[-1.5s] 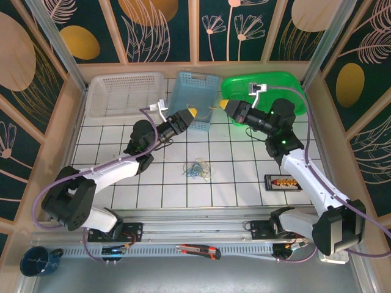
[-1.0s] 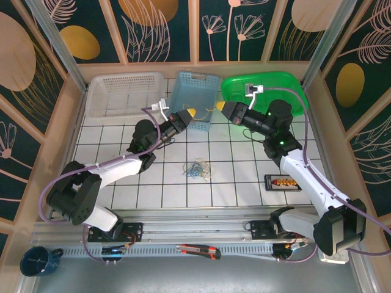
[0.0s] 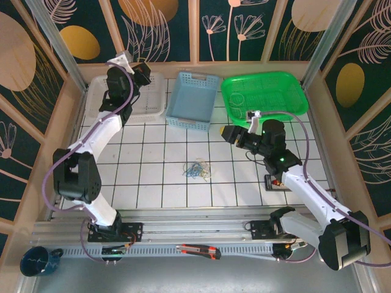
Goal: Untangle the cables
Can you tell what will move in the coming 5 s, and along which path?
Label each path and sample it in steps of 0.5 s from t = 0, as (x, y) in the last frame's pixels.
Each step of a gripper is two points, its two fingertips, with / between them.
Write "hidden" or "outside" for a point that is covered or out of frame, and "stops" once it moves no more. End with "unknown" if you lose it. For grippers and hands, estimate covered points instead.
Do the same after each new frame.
robot's left gripper: (145, 64)/(145, 64) (124, 77)/(124, 77) (114, 76)/(131, 68) (123, 82)/(138, 73) (155, 120)/(168, 113) (162, 140)/(175, 133) (162, 140)/(173, 132) (149, 136)/(159, 127) (142, 136)/(153, 125) stops
robot's right gripper: (221, 129)/(227, 132) (221, 129)/(229, 131) (220, 130)/(229, 132) (214, 139)/(223, 140) (209, 156)/(217, 156) (200, 155)/(206, 154) (199, 160)/(205, 159) (185, 156)/(191, 154) (183, 162)/(188, 159) (181, 164)/(186, 162) (181, 168)/(186, 165)

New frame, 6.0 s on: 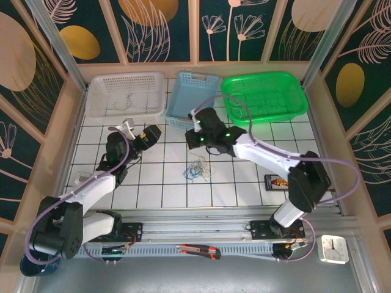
yellow cable: (199, 161) (202, 153) (204, 145) (207, 137) (211, 126) (215, 124) (216, 123) (216, 122) (219, 121) (232, 117) (207, 112)
robot's left gripper: (148, 135)/(159, 127) (173, 140)/(185, 139) (191, 145)/(204, 150) (194, 150)/(206, 155) (191, 142)/(205, 149) (198, 136)/(210, 144) (208, 137)/(217, 139) (212, 138)/(219, 138) (216, 139)/(220, 139) (217, 137)/(217, 137) (206, 123)/(206, 123)
robot's right gripper: (188, 137)/(188, 137) (200, 123)/(200, 123) (201, 120)/(201, 120) (204, 109)/(204, 109) (214, 101)/(214, 101) (216, 102)/(216, 102) (215, 103)/(215, 103) (216, 102)/(216, 102) (216, 102)/(216, 102) (241, 98)/(241, 98) (258, 117)/(258, 117)

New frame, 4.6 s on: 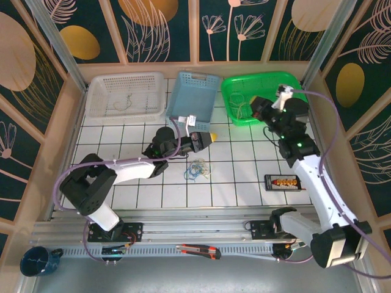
yellow cable: (235, 116) (201, 111) (167, 105) (138, 100) (132, 98) stops
robot's left gripper: (216, 136)/(216, 136) (205, 119)/(205, 119) (182, 94)/(182, 94) (140, 75)/(140, 75) (127, 72)/(127, 72) (114, 73)/(131, 64) (126, 87)/(141, 78) (159, 114)/(172, 108) (176, 138)/(190, 133) (173, 143)/(186, 138) (172, 143)/(186, 138)
robot's right gripper: (252, 99)/(252, 99) (256, 120)/(256, 120) (240, 121)/(245, 125) (238, 123)/(244, 128) (237, 126)/(244, 130) (238, 126)/(245, 131) (229, 137)/(237, 140) (227, 144)/(235, 148) (232, 116)/(242, 119) (215, 138)/(223, 140) (201, 162)/(207, 162)

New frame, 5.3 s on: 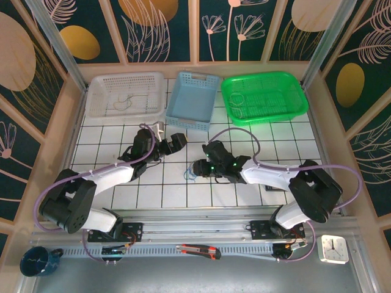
blue cable: (194, 172) (194, 172) (194, 172) (193, 172) (196, 167) (200, 160) (201, 160) (202, 154) (202, 154) (203, 154) (204, 158)
tangle of thin cables: (197, 170) (197, 170) (197, 170) (197, 170) (199, 165) (203, 159) (204, 159) (205, 154) (205, 154) (206, 154) (207, 159)
robot's left gripper: (172, 143)/(186, 138) (172, 143)/(186, 138) (172, 143)/(186, 138) (172, 143)/(186, 138) (172, 143)/(186, 138) (172, 143)/(186, 137) (175, 143)/(187, 137) (184, 150)/(194, 150) (193, 151)/(204, 157) (196, 152)/(202, 156) (198, 149)/(198, 149)
robot's right gripper: (196, 168)/(202, 168) (192, 174)/(201, 173) (193, 176)/(202, 176) (192, 172)/(200, 173) (199, 170)/(199, 170) (207, 159)/(207, 159) (208, 160)/(208, 160) (209, 154)/(209, 154) (209, 154)/(209, 154) (209, 154)/(209, 154) (211, 159)/(211, 159)

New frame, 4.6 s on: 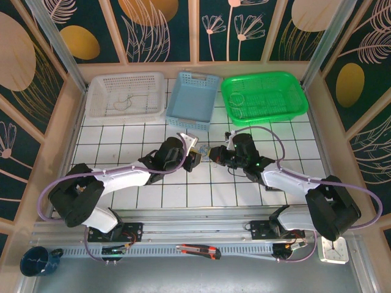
blue cable: (203, 154) (205, 159) (202, 160) (201, 150) (202, 148) (203, 143) (209, 131) (205, 90) (201, 49) (199, 28) (202, 36)
tangle of thin cables: (206, 154) (207, 161) (205, 163) (203, 157) (202, 162) (203, 162) (209, 168) (209, 171) stops
robot's left gripper: (197, 153)/(200, 155) (198, 146)/(198, 146) (197, 132)/(197, 132) (199, 117)/(200, 117) (203, 112)/(203, 112) (205, 111)/(205, 111) (206, 84)/(206, 84) (197, 50)/(197, 50) (197, 21)/(197, 21) outside outside
robot's right gripper: (209, 153)/(209, 153) (212, 161)/(212, 161) (208, 165)/(208, 165) (204, 168)/(209, 170) (204, 155)/(213, 155) (196, 144)/(205, 143) (204, 160)/(207, 160) (202, 166)/(207, 166) (202, 168)/(209, 168) (202, 169)/(210, 169) (198, 165)/(207, 165)

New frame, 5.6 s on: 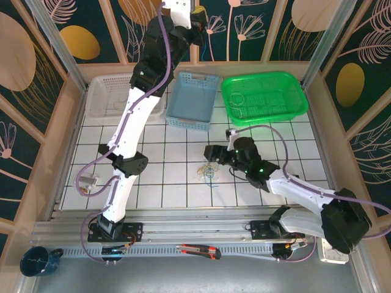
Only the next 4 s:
blue cable: (204, 46) (201, 61) (198, 75) (195, 90) (199, 96) stops
robot's left gripper: (199, 9)/(200, 9) (200, 21)/(200, 21) (194, 30)/(194, 30) (198, 44)/(198, 44) (200, 52)/(200, 52) (189, 56)/(210, 60) (179, 43)/(202, 46) (171, 73)/(194, 77) (152, 104)/(174, 107)
robot's right gripper: (205, 148)/(217, 149) (228, 128)/(240, 132) (243, 120)/(254, 124) (245, 121)/(256, 125) (248, 120)/(259, 125) (247, 122)/(257, 127) (241, 136)/(250, 141) (224, 150)/(233, 154) (213, 161)/(222, 164)

